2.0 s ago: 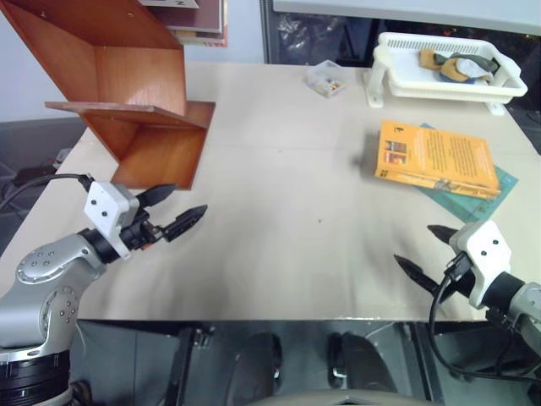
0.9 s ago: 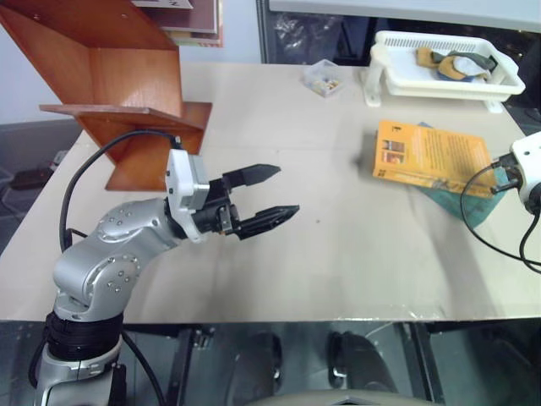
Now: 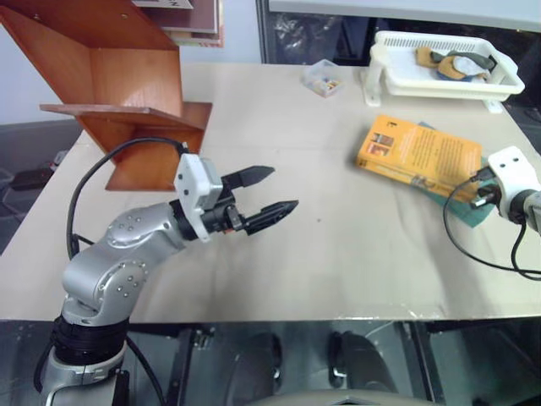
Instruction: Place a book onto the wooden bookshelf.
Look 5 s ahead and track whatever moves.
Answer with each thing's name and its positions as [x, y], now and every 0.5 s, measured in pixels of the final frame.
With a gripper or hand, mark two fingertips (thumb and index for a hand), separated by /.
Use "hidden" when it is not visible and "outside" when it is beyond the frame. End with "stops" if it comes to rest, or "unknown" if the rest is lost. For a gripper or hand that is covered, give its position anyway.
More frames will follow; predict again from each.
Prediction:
orange paperback book: [420, 157] [421, 159] [421, 159] [421, 159] [420, 158] [416, 155] [411, 151] stops
teal hardcover book: [453, 174] [456, 175] [456, 175] [456, 175] [455, 175] [452, 175] [447, 173] [446, 174] [444, 175] stops
left gripper: [276, 169]/[299, 201] [313, 176]/[337, 185] [308, 173]/[330, 192] [303, 170]/[322, 199] [294, 180]/[303, 223] [289, 192]/[289, 243] [287, 193]/[288, 244] [287, 192]/[288, 242] [286, 191]/[288, 241] [285, 191]/[288, 240] [291, 190]/[294, 240]
right gripper: [476, 182]/[472, 195] [489, 199]/[460, 207] [493, 204]/[472, 213] [497, 209]/[485, 218] [493, 211]/[484, 220] [483, 210]/[472, 220] [468, 211]/[457, 222] [460, 214]/[448, 223] [447, 221]/[432, 228] [434, 228]/[416, 233] [485, 185]/[476, 195]

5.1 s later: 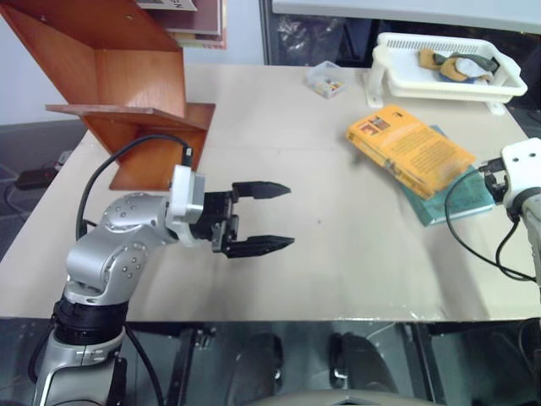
orange paperback book: [410, 151] [401, 145] [395, 141] [391, 140] [388, 140] [387, 139] [384, 138] [381, 133] [386, 134] stops
teal hardcover book: [441, 176] [433, 171] [425, 168] [422, 167] [418, 167] [418, 167] [413, 166] [402, 164] [407, 166] stops
left gripper: [292, 190]/[295, 240] [288, 193]/[294, 241] [285, 195]/[292, 244] [282, 195]/[289, 244] [274, 195]/[284, 245] [276, 195]/[285, 245] [275, 191]/[286, 242] [274, 187]/[288, 232] [283, 165]/[305, 190] [290, 166]/[312, 190] [289, 172]/[310, 201]
right gripper: [495, 176]/[489, 188] [491, 171]/[485, 185] [469, 164]/[465, 176] [465, 155]/[460, 166] [451, 159]/[444, 170] [446, 161]/[441, 172] [459, 166]/[454, 176] [446, 173]/[438, 183] [443, 171]/[430, 174] [409, 167]/[386, 170] [401, 175]/[380, 183]
human hand: outside outside outside [8, 111]/[44, 132] [6, 117]/[52, 151] [11, 139]/[61, 168] [44, 125]/[91, 159] [34, 138]/[82, 172] outside outside outside

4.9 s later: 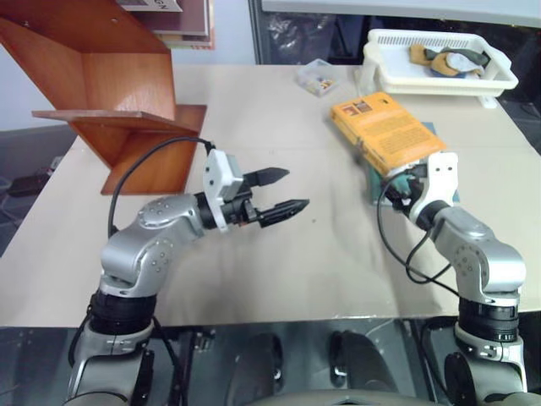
orange paperback book: [387, 134] [386, 133] [385, 133] [390, 133] [382, 131] [385, 139] [395, 161] [405, 178] [409, 177] stops
teal hardcover book: [408, 166] [407, 165] [406, 165] [411, 166] [406, 164] [405, 168] [411, 173] [418, 174] [422, 172] stops
left gripper: [290, 172]/[310, 200] [288, 175]/[308, 204] [285, 178]/[305, 208] [284, 179]/[303, 211] [281, 184]/[302, 216] [277, 184]/[300, 215] [284, 180]/[306, 210] [293, 173]/[315, 197] [344, 159]/[342, 163] [386, 170]/[376, 183] [394, 171]/[384, 188]
right gripper: [401, 176]/[380, 184] [400, 171]/[381, 181] [400, 166]/[381, 178] [423, 118]/[409, 129] [425, 118]/[416, 130] [413, 135]/[406, 145] [426, 161]/[417, 168] [436, 179]/[427, 189] [430, 220]/[391, 245] [448, 227]/[398, 241] [432, 214]/[383, 226]

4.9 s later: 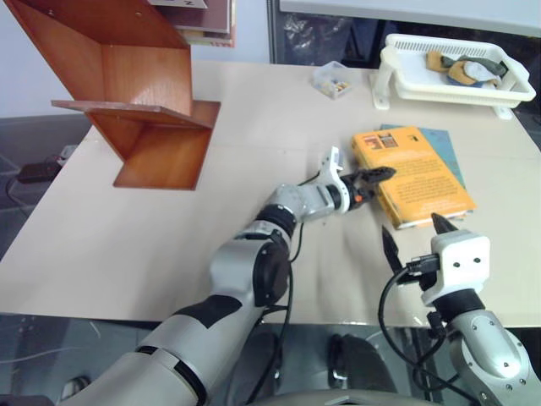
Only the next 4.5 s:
orange paperback book: [412, 176] [412, 174] [413, 165] [363, 117] [296, 87] [228, 58] [127, 93] [127, 95] [117, 99] [112, 101]
teal hardcover book: [423, 170] [424, 170] [423, 170] [421, 170] [420, 170] [418, 169] [418, 169] [413, 168] [409, 166] [407, 167]
left gripper: [396, 171]/[385, 189] [385, 172]/[382, 185] [379, 163]/[379, 172] [326, 116]/[326, 126] [257, 78]/[257, 93] [188, 40]/[188, 60] [87, 82]/[88, 99] [102, 80]/[106, 101] [85, 75]/[111, 130] [208, 156]/[243, 189]
right gripper: [432, 213]/[382, 225] [434, 217]/[386, 232] [439, 217]/[392, 233] [431, 205]/[386, 224] [412, 187]/[374, 213] [393, 170]/[362, 202] [364, 146]/[336, 189] [349, 134]/[322, 178] [351, 136]/[324, 179] [371, 173]/[345, 206]

